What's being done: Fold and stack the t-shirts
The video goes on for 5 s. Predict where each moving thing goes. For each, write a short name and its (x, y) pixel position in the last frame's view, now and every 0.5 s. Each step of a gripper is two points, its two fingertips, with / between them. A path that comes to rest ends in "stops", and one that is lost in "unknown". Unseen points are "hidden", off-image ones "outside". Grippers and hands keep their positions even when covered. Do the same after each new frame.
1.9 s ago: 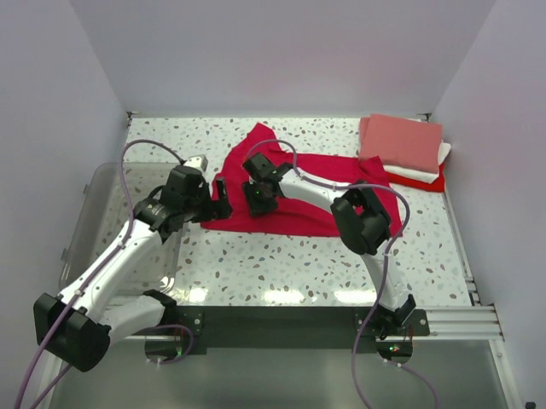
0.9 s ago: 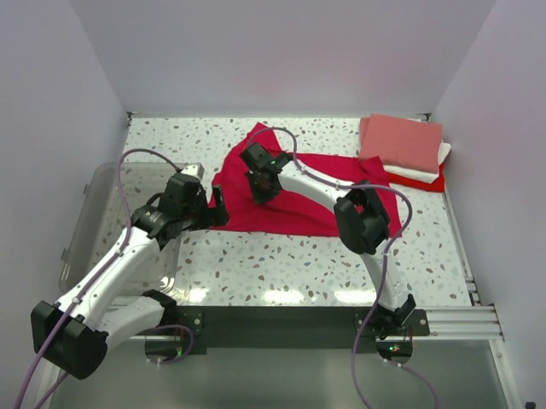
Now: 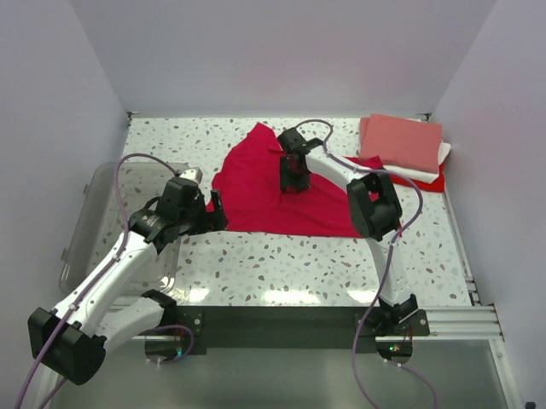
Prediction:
crimson t-shirt: (299, 189) (299, 189) (299, 190) (297, 198) (297, 215) (298, 221) (298, 223) (295, 229) (295, 231) stops
robot's left gripper: (198, 226)/(227, 222) (226, 200)/(254, 198) (236, 203)/(262, 203) (229, 216)/(255, 217) (228, 231)/(254, 232) (241, 200)/(268, 201) (237, 211)/(264, 213) (231, 219)/(258, 222) (240, 199)/(267, 201) (253, 171)/(280, 170) (255, 161)/(278, 158)
robot's right gripper: (285, 191)/(297, 191) (324, 194)/(339, 197) (341, 208)/(355, 211) (344, 221)/(358, 225) (345, 241)/(360, 248) (349, 210)/(365, 216) (348, 221)/(364, 226) (349, 236)/(365, 242) (352, 223)/(369, 230) (385, 201)/(400, 210) (398, 202)/(408, 209)

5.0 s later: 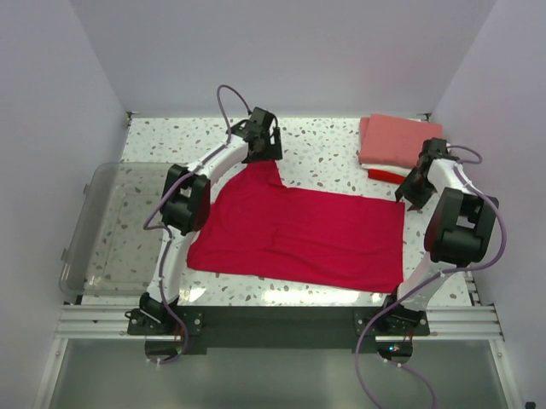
crimson t-shirt: (294, 233) (294, 233) (294, 233) (294, 233) (294, 233) (294, 233) (294, 233) (295, 235) (296, 241) (295, 246) (294, 248)
robot's left gripper: (255, 161)/(278, 158) (250, 161)/(271, 158) (251, 154)/(270, 151) (258, 152)/(266, 151) (264, 152)/(264, 152) (264, 149)/(264, 149) (261, 148)/(261, 148) (245, 163)/(245, 163) (228, 183)/(228, 183) (217, 195)/(217, 195) (213, 212)/(213, 212)
robot's right gripper: (399, 202)/(409, 209) (398, 205)/(406, 210) (397, 204)/(404, 209) (397, 204)/(405, 210) (401, 205)/(405, 208) (401, 200)/(405, 204) (403, 202)/(403, 202) (399, 214)/(399, 214) (403, 223)/(403, 223) (410, 228)/(410, 228) (415, 230)/(416, 231)

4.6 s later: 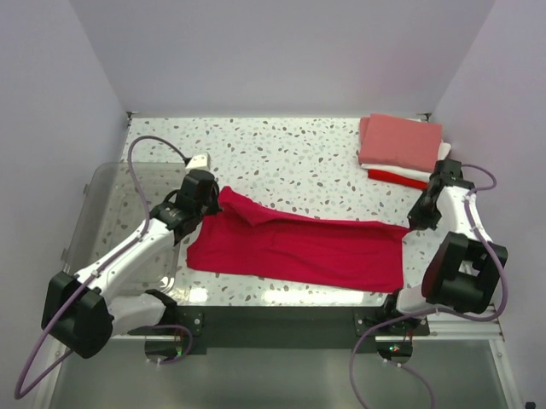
robot's left gripper: (215, 200)/(215, 200) (211, 217)/(214, 216) (204, 214)/(227, 210) (229, 207)/(250, 204) (229, 218)/(251, 216) (228, 216)/(250, 212) (227, 208)/(249, 204) (222, 204)/(246, 202) (242, 202)/(260, 206) (251, 221)/(263, 226) (253, 229)/(260, 232)
robot's right gripper: (412, 228)/(412, 228) (416, 231)/(417, 231) (414, 225)/(423, 230) (395, 229)/(408, 239) (386, 243)/(399, 252) (391, 250)/(391, 250) (398, 241)/(398, 241) (389, 247)/(397, 249) (377, 243)/(394, 248) (370, 246)/(387, 252) (370, 247)/(386, 253)

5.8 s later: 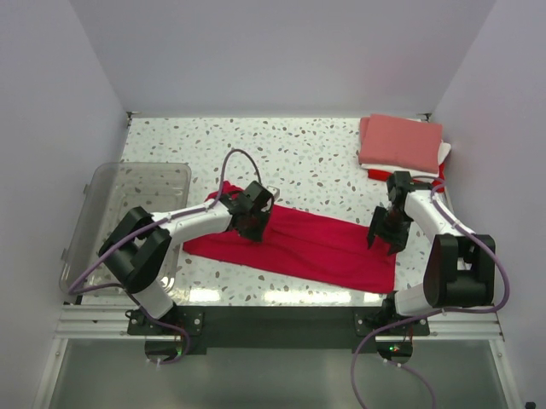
crimson t-shirt: (288, 243) (287, 244) (287, 245) (290, 244) (293, 242) (296, 240) (296, 241) (298, 239) (299, 235) stops
robot's left gripper: (260, 240)/(260, 240) (254, 229)/(275, 235) (236, 212)/(257, 214) (236, 211)/(257, 213) (223, 177)/(243, 176) (228, 182)/(237, 181) (233, 188)/(233, 188) (228, 183)/(228, 183) (229, 175)/(230, 175) (224, 173)/(250, 171) (234, 224)/(260, 220)
robot's right gripper: (369, 247)/(386, 254) (370, 245)/(388, 252) (382, 233)/(398, 242) (391, 235)/(395, 237) (399, 235)/(400, 236) (400, 235)/(402, 236) (400, 235)/(402, 236) (402, 235)/(404, 236) (403, 235)/(405, 236) (402, 226)/(415, 235) (376, 204)/(392, 210)

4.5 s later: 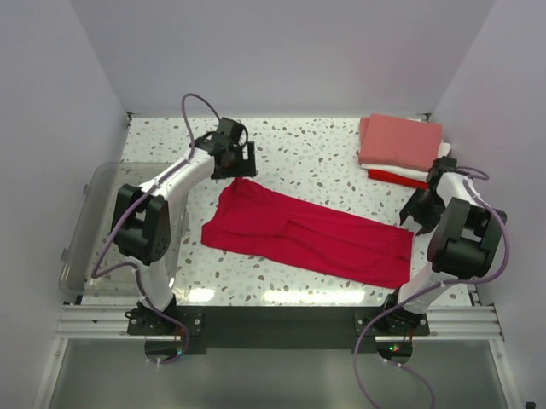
crimson t-shirt: (300, 234) (300, 234) (302, 225) (304, 212) (303, 212) (302, 212) (301, 211) stops
robot's left gripper: (227, 178)/(253, 176) (235, 224)/(260, 220) (237, 196)/(261, 192) (245, 164)/(268, 163) (241, 160)/(266, 159) (245, 177)/(269, 174) (245, 174)/(270, 171) (245, 172)/(269, 168) stops
robot's right gripper: (402, 224)/(416, 233) (374, 205)/(391, 211) (366, 226)/(382, 232) (354, 242)/(370, 247) (341, 247)/(360, 250) (343, 265)/(362, 267) (349, 271)/(364, 273) (350, 273)/(359, 273) (352, 276)/(356, 276) (354, 281)/(358, 281) (341, 264)/(354, 265)

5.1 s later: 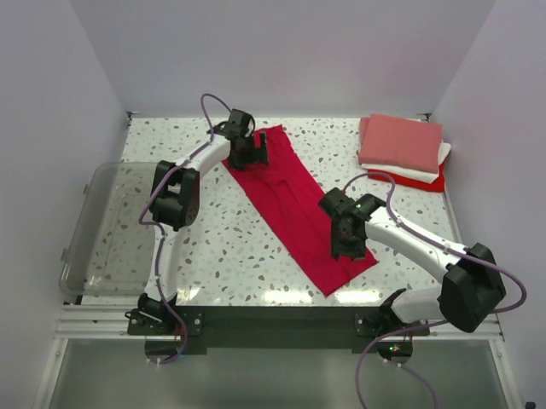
crimson t-shirt: (299, 207) (298, 206) (294, 204) (289, 202) (288, 201) (288, 201) (288, 201) (287, 202) stops
robot's left gripper: (244, 169)/(268, 164) (243, 167)/(267, 162) (247, 156)/(270, 153) (250, 149)/(273, 148) (240, 173)/(267, 174) (247, 237)/(274, 242) (244, 241)/(271, 245) (244, 261)/(271, 268) (244, 273)/(272, 277) (247, 287)/(275, 293) (250, 282)/(279, 287)
robot's right gripper: (338, 258)/(351, 259) (339, 266)/(351, 266) (326, 273)/(339, 273) (303, 268)/(323, 268) (322, 258)/(344, 260) (337, 268)/(356, 272) (339, 269)/(344, 270) (334, 275)/(335, 275) (331, 283)/(332, 283) stops

